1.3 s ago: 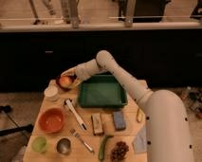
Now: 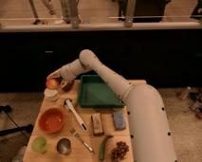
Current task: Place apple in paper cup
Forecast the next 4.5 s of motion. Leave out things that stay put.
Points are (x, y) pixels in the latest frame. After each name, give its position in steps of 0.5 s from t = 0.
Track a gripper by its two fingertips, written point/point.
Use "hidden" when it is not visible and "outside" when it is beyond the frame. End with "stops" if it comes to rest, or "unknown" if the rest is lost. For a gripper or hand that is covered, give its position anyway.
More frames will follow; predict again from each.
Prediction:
red apple: (52, 83) (50, 84) (50, 85) (51, 85) (50, 85) (48, 85) (47, 86) stops
robot's right gripper: (52, 84)/(51, 83) (48, 84)/(48, 83) (49, 85)/(48, 85) (50, 86)/(49, 85) (49, 86)/(48, 85) (47, 86)/(46, 85) (46, 87)/(45, 86) (47, 88)/(46, 87) (51, 91)/(41, 84) (55, 94)/(38, 81)

